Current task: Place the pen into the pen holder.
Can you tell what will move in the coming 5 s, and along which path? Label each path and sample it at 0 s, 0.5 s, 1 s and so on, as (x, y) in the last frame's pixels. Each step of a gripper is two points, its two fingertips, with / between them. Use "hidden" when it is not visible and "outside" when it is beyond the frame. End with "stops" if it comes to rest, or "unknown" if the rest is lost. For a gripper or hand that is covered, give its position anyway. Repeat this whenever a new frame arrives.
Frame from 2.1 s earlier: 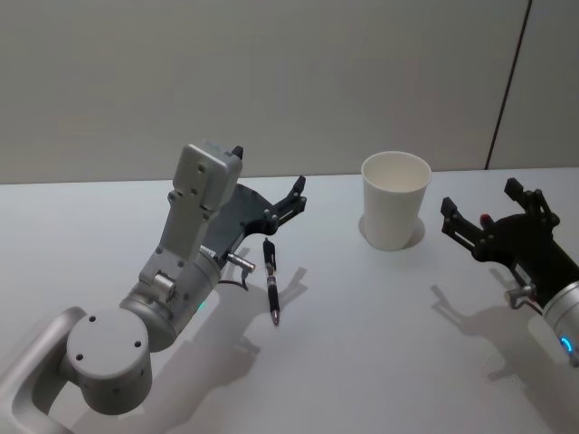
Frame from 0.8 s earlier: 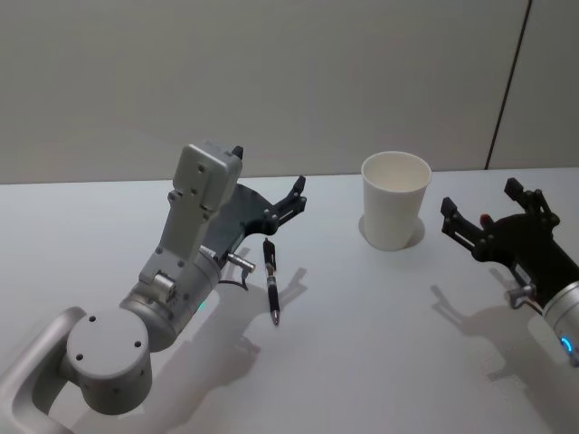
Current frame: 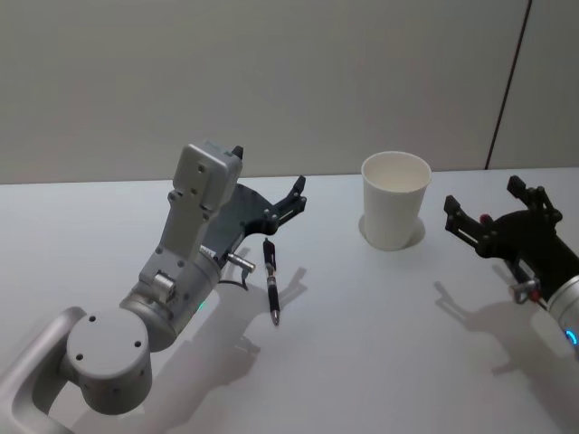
robot's right gripper: (448, 199)/(509, 179) (463, 195)/(520, 174) (477, 205)/(531, 184) (490, 225)/(541, 209) (485, 233)/(534, 221) (478, 236)/(527, 225) (471, 235)/(519, 224) (469, 234)/(514, 224) (470, 234)/(511, 225) (471, 234)/(508, 226) (473, 234)/(506, 227)

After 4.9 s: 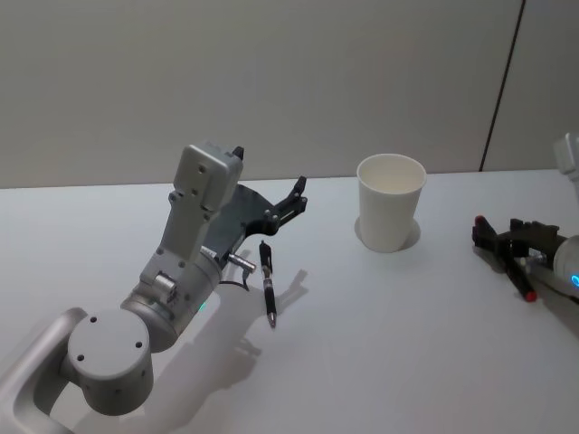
black marker with red ends: (506, 259) (508, 259) (509, 259) (510, 259) (512, 259) (517, 259) (519, 254) (518, 244) (518, 227) (518, 181) (517, 127)
robot's right gripper: (472, 234)/(506, 226) (475, 233)/(504, 227) (477, 233)/(502, 227) (480, 232)/(499, 228) (482, 232)/(497, 229) (485, 232)/(495, 230) (486, 232)/(495, 230) (487, 227)/(496, 225) (489, 191)/(499, 189) (494, 139)/(505, 137) (501, 76)/(512, 74)

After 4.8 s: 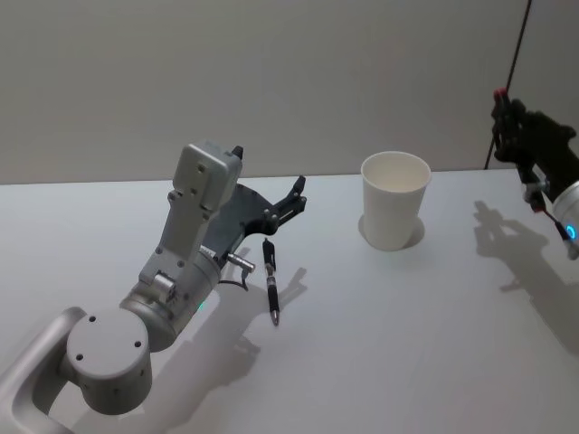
black marker with red ends: (518, 151) (514, 92) (477, 48) (442, 45) (424, 64) (406, 83) (387, 101) (382, 119) (378, 137) (375, 153) (380, 156)
white cup: (394, 201) (394, 201) (394, 201) (394, 201) (394, 201) (394, 201) (394, 201) (388, 192) (382, 184) (376, 177) (376, 177)
robot's right gripper: (498, 102)/(510, 100) (499, 35)/(511, 33) outside outside (400, 16)/(413, 13) (380, 31)/(392, 27) (369, 56)/(381, 52) (369, 84)/(380, 81) (368, 93)/(378, 90) (356, 98)/(388, 87) (347, 102)/(400, 84)

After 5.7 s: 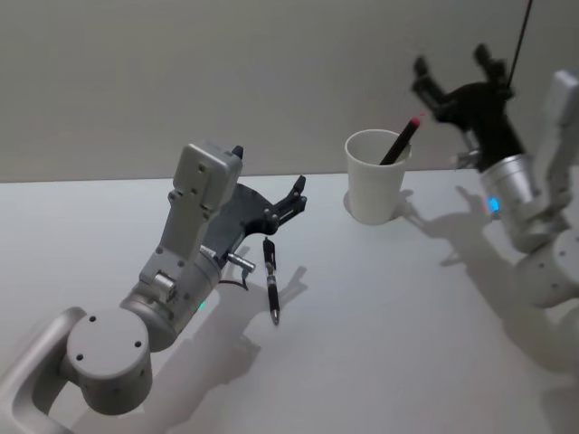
robot's left gripper: (240, 152)/(298, 182) (240, 152)/(298, 182) (240, 152)/(298, 182) (240, 152)/(298, 182) (240, 152)/(298, 182) (240, 152)/(298, 182) (241, 159)/(299, 187) (237, 196)/(296, 214) (247, 223)/(305, 243) (252, 240)/(306, 266) (241, 251)/(294, 274)
robot's right gripper: (423, 57)/(482, 44) (506, 37)/(568, 29) (536, 34)/outside (538, 33)/outside (512, 54)/(569, 36) (537, 87)/outside (555, 103)/outside (561, 107)/outside stops

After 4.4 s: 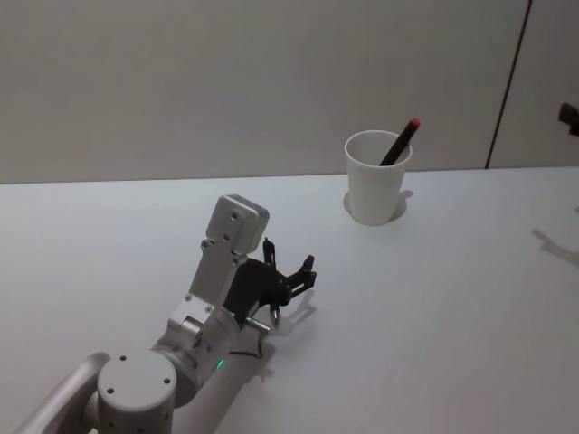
black and silver pen: (271, 281) (271, 281) (271, 281) (271, 281) (272, 281) (273, 280) (274, 280) (275, 279) (275, 278) (271, 266) (251, 222)
robot's left gripper: (253, 237)/(307, 262) (243, 249)/(296, 273) (240, 258)/(292, 280) (243, 266)/(294, 290) (244, 270)/(295, 295) (249, 273)/(294, 295) (260, 280)/(282, 291) (265, 285)/(273, 288) (265, 284)/(273, 288) (262, 274)/(269, 278) (240, 229)/(248, 233)

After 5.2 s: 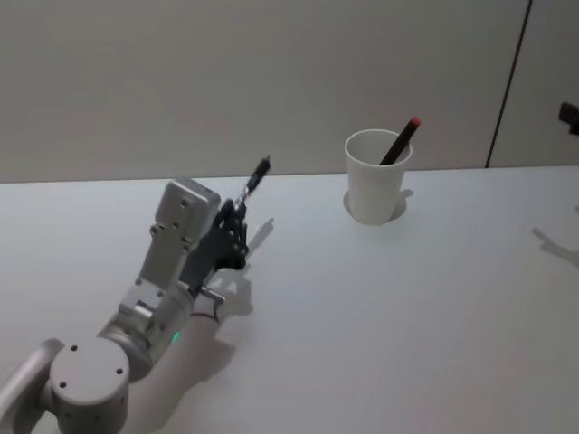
black and silver pen: (241, 200) (239, 137) (263, 93) (284, 57) (289, 51) stops
robot's left gripper: (230, 204)/(238, 208) (227, 141)/(236, 145) (256, 88)/(266, 94) (269, 68)/(279, 74) (273, 63)/(283, 69) stops
robot's right gripper: (563, 107)/outside (549, 81)/outside (519, 46)/(549, 36) outside/(496, 4) outside (441, 1)/(455, 7) (413, 8)/(433, 14) (373, 6)/(392, 19) (330, 11)/(350, 27) (308, 6)/(328, 23) outside/(322, 16)

